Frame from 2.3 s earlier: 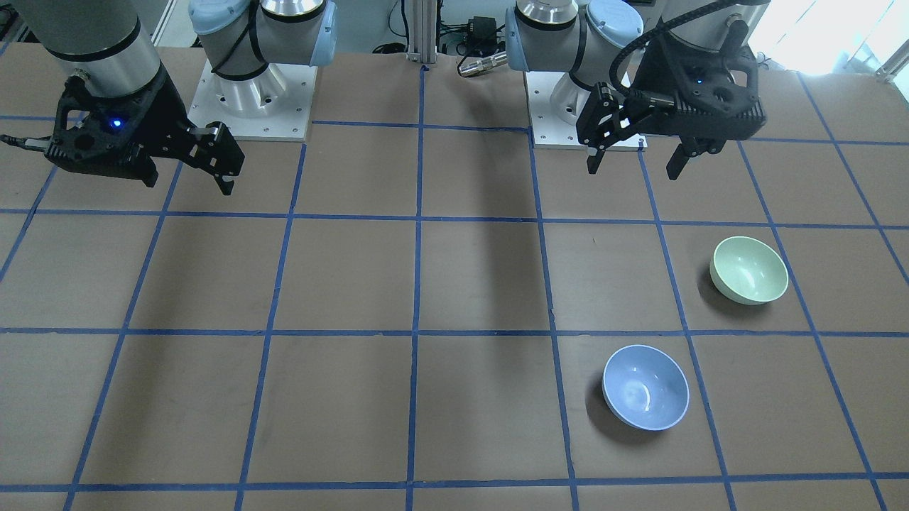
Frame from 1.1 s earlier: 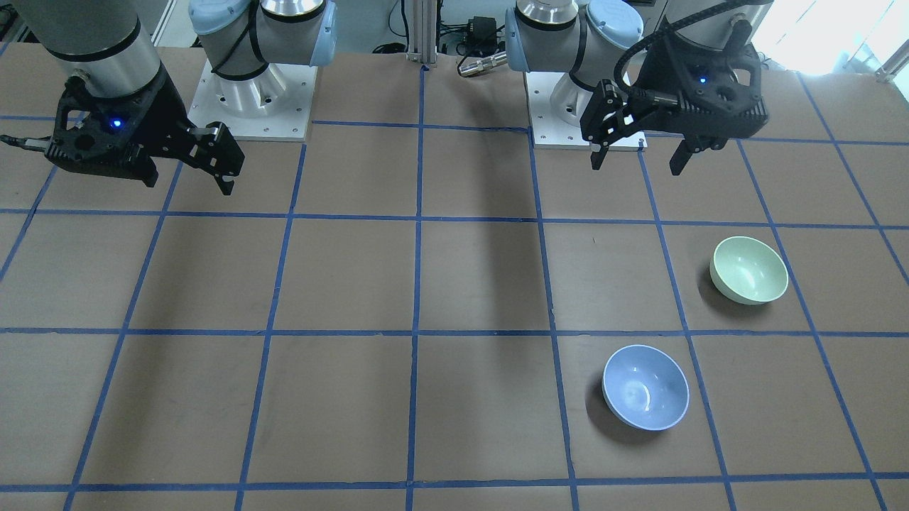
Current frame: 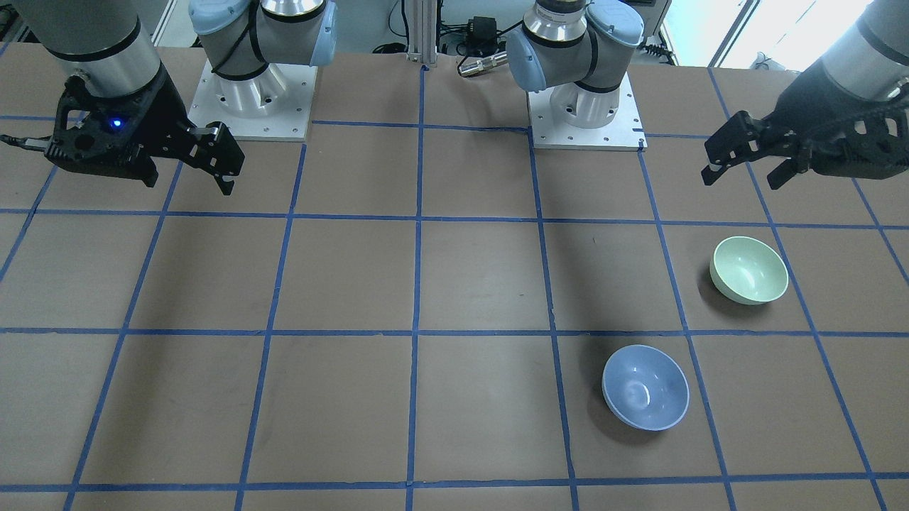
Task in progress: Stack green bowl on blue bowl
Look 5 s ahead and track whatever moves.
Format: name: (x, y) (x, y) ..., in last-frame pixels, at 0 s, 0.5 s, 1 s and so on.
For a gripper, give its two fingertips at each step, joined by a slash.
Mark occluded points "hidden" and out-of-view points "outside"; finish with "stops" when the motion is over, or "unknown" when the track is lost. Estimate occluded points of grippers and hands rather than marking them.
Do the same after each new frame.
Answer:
robot's left gripper: (767, 186)/(707, 182) (801, 202)/(751, 196) (811, 225)/(767, 223) (815, 256)/(773, 253) (804, 274)/(763, 268) (792, 278)/(753, 271) (784, 279)/(745, 272) (778, 279)/(742, 272) (767, 280)/(744, 275) (760, 279)/(749, 277) (760, 279)/(752, 277)

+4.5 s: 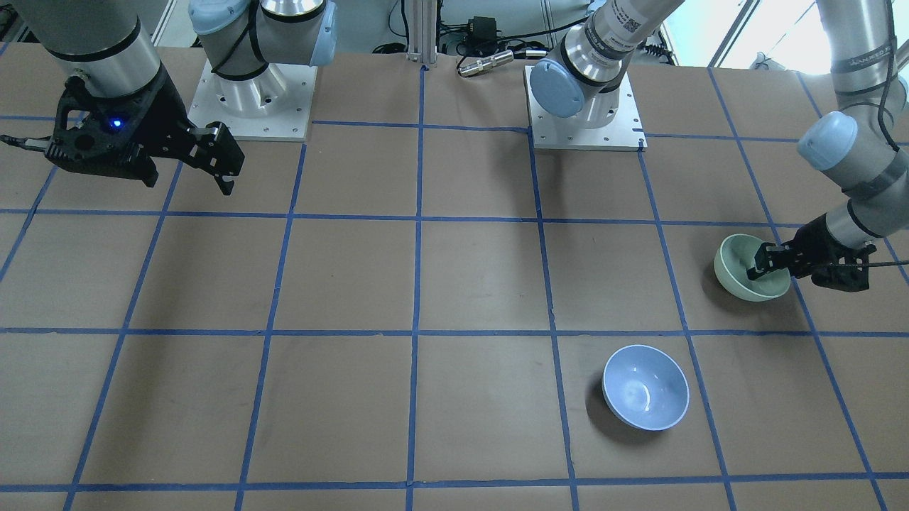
green bowl: (753, 268) (750, 268) (749, 266) (747, 263) (756, 274) (754, 295) (727, 325) (704, 349) (687, 364) (679, 370) (671, 377)
robot's left gripper: (760, 279)/(749, 277) (760, 279)/(752, 277) (761, 278)/(753, 277) (762, 274)/(759, 273) (776, 278)/(773, 278) (782, 301)/(779, 300) (751, 323)/(748, 322) (721, 356)/(718, 356) (699, 367)/(696, 368) (690, 372)/(687, 372) (689, 376)/(686, 377)

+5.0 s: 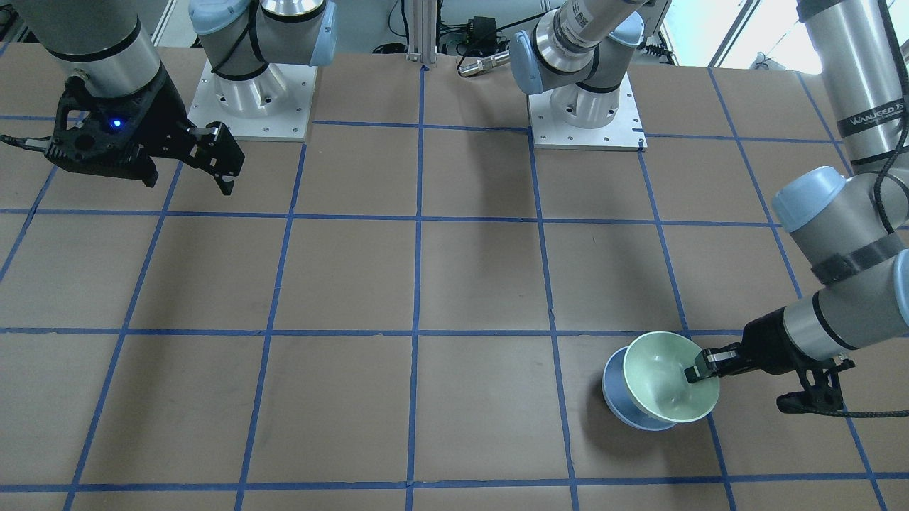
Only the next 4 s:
green bowl: (670, 378) (659, 382) (652, 385) stops
robot's left gripper: (689, 377)/(686, 377) (686, 382)/(682, 382) (701, 377)/(671, 379) (734, 350)/(686, 352) (720, 292)/(656, 291) (673, 214)/(604, 212) (662, 186)/(592, 182) (664, 184)/(594, 180) (673, 183)/(601, 178)

